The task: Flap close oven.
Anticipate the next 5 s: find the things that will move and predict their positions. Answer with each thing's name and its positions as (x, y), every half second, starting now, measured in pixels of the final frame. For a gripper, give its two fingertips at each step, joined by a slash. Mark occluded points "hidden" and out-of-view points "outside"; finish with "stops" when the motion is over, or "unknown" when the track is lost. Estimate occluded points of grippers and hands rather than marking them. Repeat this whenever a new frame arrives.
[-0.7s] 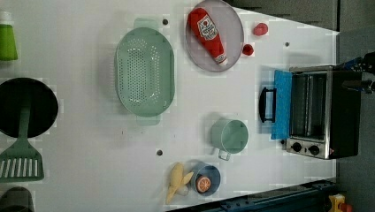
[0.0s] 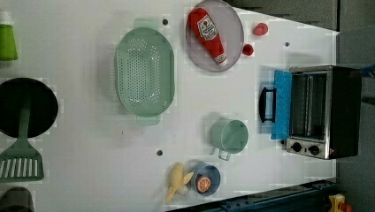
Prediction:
blue oven door with black handle: (280, 105) (280, 105) (280, 105) (280, 105) (280, 105) (280, 105) (280, 105) (288, 105) (303, 106) (308, 106) (309, 106)
robot gripper: (354, 73)/(362, 99) (313, 77)/(321, 101) (272, 81)/(281, 102) (249, 85)/(254, 105) (255, 87)/(256, 108) (260, 88)/(258, 109) (263, 88)/(262, 109) (278, 89)/(279, 102) (301, 84)/(306, 93) (308, 80)/(314, 90) (305, 86)/(312, 87)

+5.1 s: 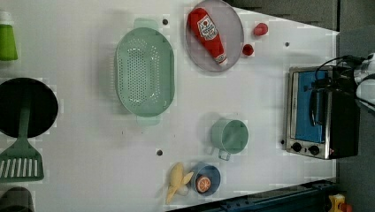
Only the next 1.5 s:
robot gripper: (304, 88)/(312, 86) (325, 87)/(330, 85) (345, 86)/(349, 84) (365, 85)/(367, 83)

